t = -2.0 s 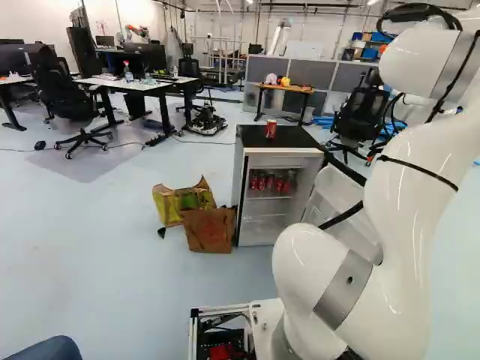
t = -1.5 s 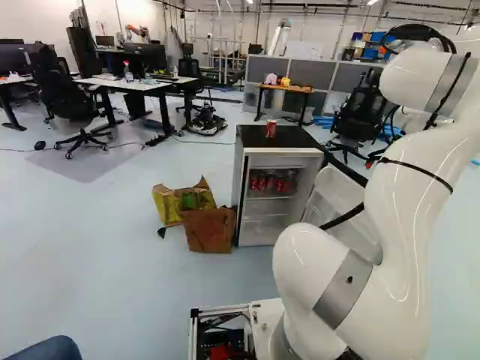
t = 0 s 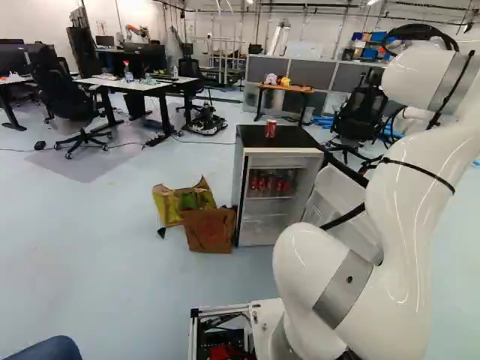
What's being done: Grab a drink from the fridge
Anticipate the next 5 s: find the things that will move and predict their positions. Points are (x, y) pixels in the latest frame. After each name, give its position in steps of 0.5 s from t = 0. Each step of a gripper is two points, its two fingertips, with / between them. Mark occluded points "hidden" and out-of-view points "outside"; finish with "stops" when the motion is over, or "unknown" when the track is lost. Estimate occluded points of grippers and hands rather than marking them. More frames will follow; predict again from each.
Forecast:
black mini fridge door: (351, 219) (347, 222) (333, 227) (313, 228) (298, 225) (290, 219) (287, 215) (285, 213) stops
robot's right gripper: (358, 180)/(386, 203) (354, 184)/(383, 208) (349, 187)/(378, 213) (340, 190)/(370, 216) (333, 195)/(365, 221) (331, 204)/(368, 225) (331, 207)/(371, 221) (326, 204)/(364, 211) (317, 197)/(352, 198) (306, 192)/(338, 191) (295, 193)/(327, 189)

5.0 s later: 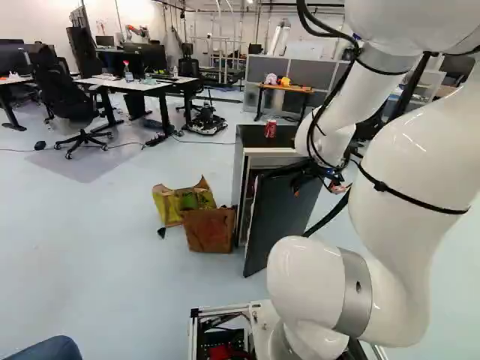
black mini fridge door: (283, 211) (283, 211) (283, 211) (282, 209) (281, 207) (280, 205) (280, 202) stops
robot's right gripper: (295, 193)/(327, 189) (288, 190)/(318, 185) (283, 186)/(312, 180) (279, 182)/(307, 176) (276, 179)/(303, 173) (273, 176)/(299, 170) (270, 173)/(296, 169) (268, 172)/(295, 170) (268, 171)/(294, 169) (267, 168)/(293, 165) (267, 172)/(294, 170)

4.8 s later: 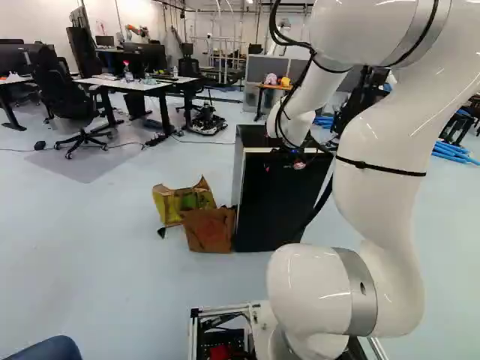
robot's right gripper: (267, 169)/(294, 167) (267, 173)/(295, 172) (267, 171)/(294, 170) (266, 167)/(293, 166) (267, 172)/(295, 171) (266, 167)/(295, 166) (265, 156)/(293, 155) (264, 143)/(292, 142) (262, 133)/(289, 132) (259, 128)/(285, 128) (258, 124)/(283, 125)

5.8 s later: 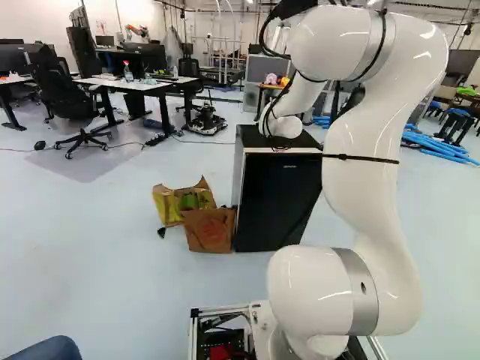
robot's right gripper: (261, 125)/(284, 127) (261, 126)/(284, 128) (261, 124)/(284, 126) (261, 124)/(284, 126) (267, 125)/(276, 126) (267, 122)/(276, 123) (268, 117)/(277, 118) (268, 117)/(277, 118) (266, 119)/(275, 119) (263, 122)/(273, 122) (260, 129)/(270, 130)

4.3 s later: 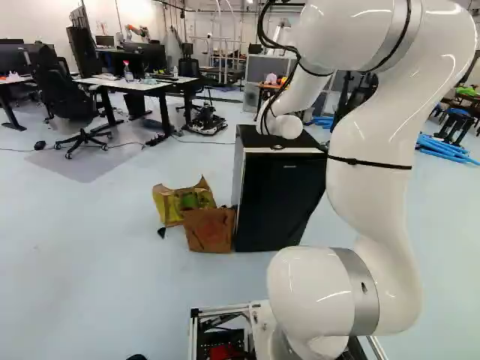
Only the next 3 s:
robot's right gripper: (264, 120)/(274, 121) (261, 125)/(271, 126) (258, 136)/(269, 136) (256, 147)/(268, 147) (255, 156)/(267, 156) (255, 161)/(267, 161) (255, 162)/(267, 162)

